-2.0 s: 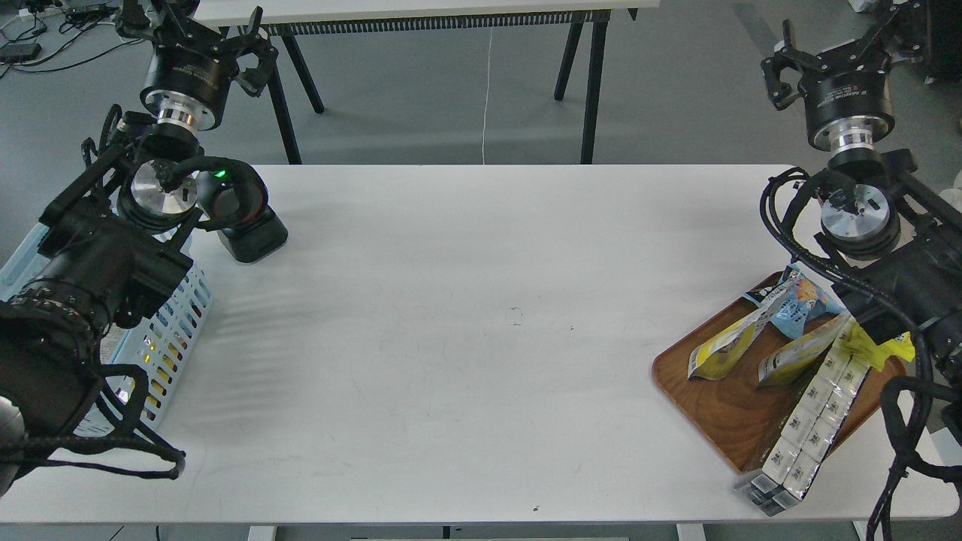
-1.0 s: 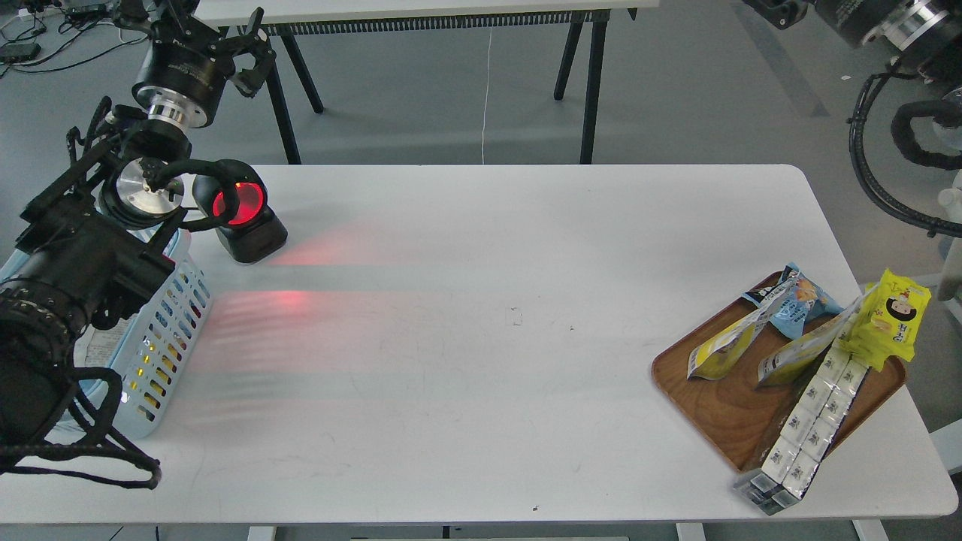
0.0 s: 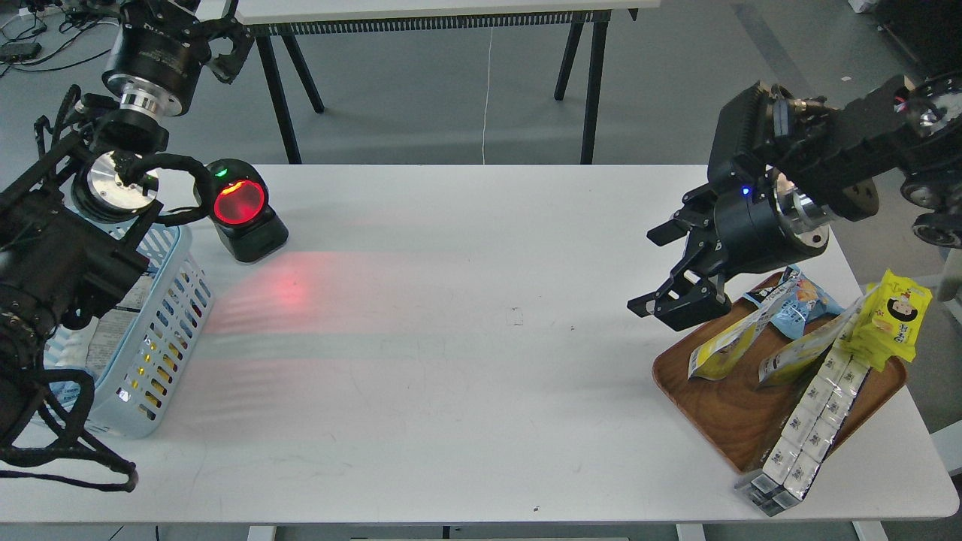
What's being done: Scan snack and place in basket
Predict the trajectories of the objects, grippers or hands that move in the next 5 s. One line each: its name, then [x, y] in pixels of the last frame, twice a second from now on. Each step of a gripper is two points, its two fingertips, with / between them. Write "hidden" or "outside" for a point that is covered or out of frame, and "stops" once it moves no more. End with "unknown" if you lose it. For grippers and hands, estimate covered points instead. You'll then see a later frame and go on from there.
yellow and white snack pouch: [737, 335] [737, 335] [737, 335] [728, 334] [705, 298] [609, 205] [484, 222] [414, 262] [423, 283] [449, 297] [454, 299]
robot's left gripper: outside/[250, 4] outside/[242, 7] outside/[241, 10] outside/[238, 11] outside/[234, 11] outside/[227, 8] outside/[230, 11] outside/[229, 12] outside/[227, 12] outside/[226, 11] outside/[215, 13]
robot's right gripper: [639, 306]/[657, 243] [723, 389]/[717, 321] [737, 335]/[738, 282] [738, 314]/[738, 303] [729, 285]/[729, 285] [628, 181]/[628, 181] [505, 178]/[505, 178] [429, 244]/[429, 244] [444, 264]/[444, 264] [448, 273]/[449, 269] [440, 279]/[453, 223]

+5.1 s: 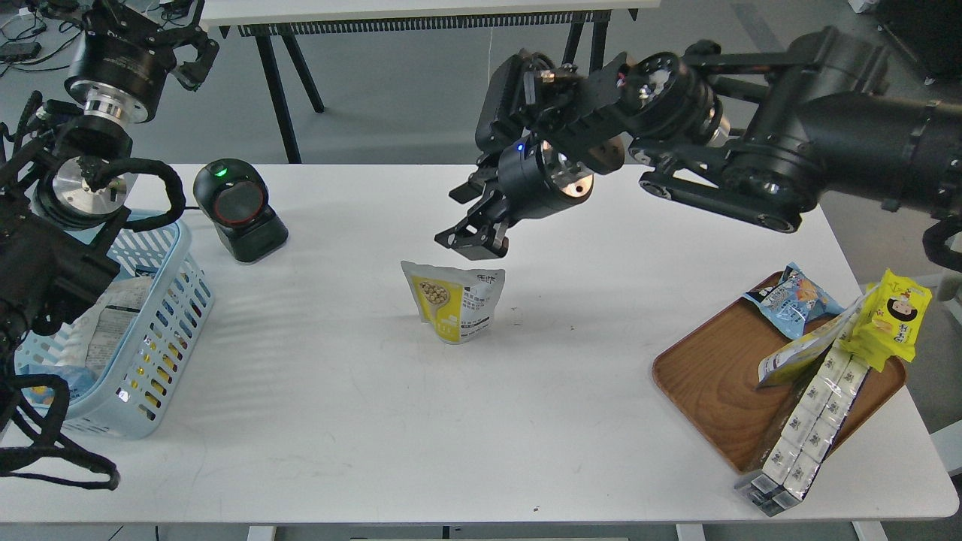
yellow and white snack pouch: [454, 299] [454, 299] [454, 299] [454, 299] [454, 299] [454, 299] [456, 296] [454, 293] [420, 273] [362, 251] [336, 248]
robot's left gripper: outside/[214, 13] outside outside [519, 62]/[474, 48] [500, 291]/[478, 239] [468, 287]/[454, 257] [473, 280]/[467, 267] [465, 273]/[465, 273] [439, 242]/[439, 242] [357, 216]/[357, 216] [339, 220]/[339, 220]
robot's right gripper: [446, 256]/[465, 195] [494, 62]/[539, 49] outside/[685, 10] outside/[807, 3] outside/[781, 51] outside/[770, 50] outside/[776, 45] outside/[790, 34] outside/[804, 27] outside/[820, 23] outside/[820, 26]

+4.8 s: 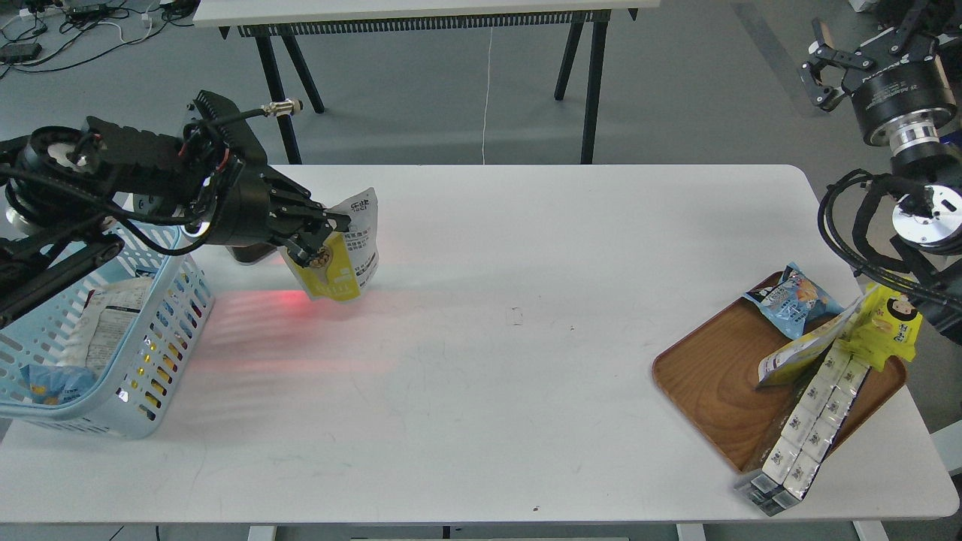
yellow and white snack pouch: [334, 248] [338, 248] [342, 248] [344, 245] [327, 230] [229, 189] [126, 175] [111, 199] [96, 224] [118, 254] [137, 274]
robot's left gripper: [343, 221]/[343, 221] [340, 218]/[340, 218] [345, 210]/[345, 210] [354, 216]/[354, 216] [345, 205]/[345, 205] [251, 155]/[251, 155] [75, 158]/[75, 158] [56, 197]/[56, 197] [78, 194]/[78, 194] [106, 211]/[82, 199] [90, 71]/[49, 93]
robot's right gripper: outside/[821, 23] outside/[824, 23] outside/[815, 5] outside outside outside outside outside outside stops

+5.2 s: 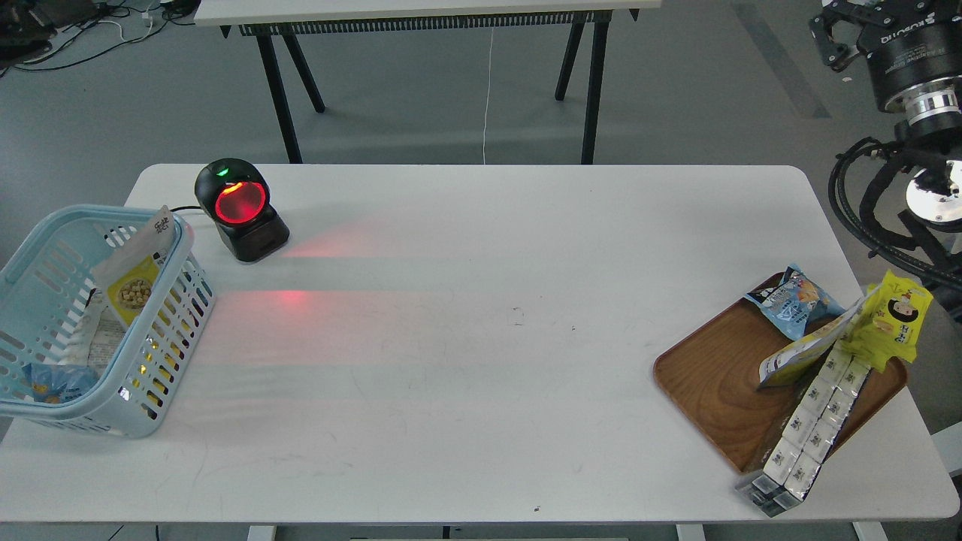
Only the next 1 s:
robot's left gripper: outside/[93, 14] outside outside/[214, 16]
robot's right gripper: outside outside outside/[786, 6]

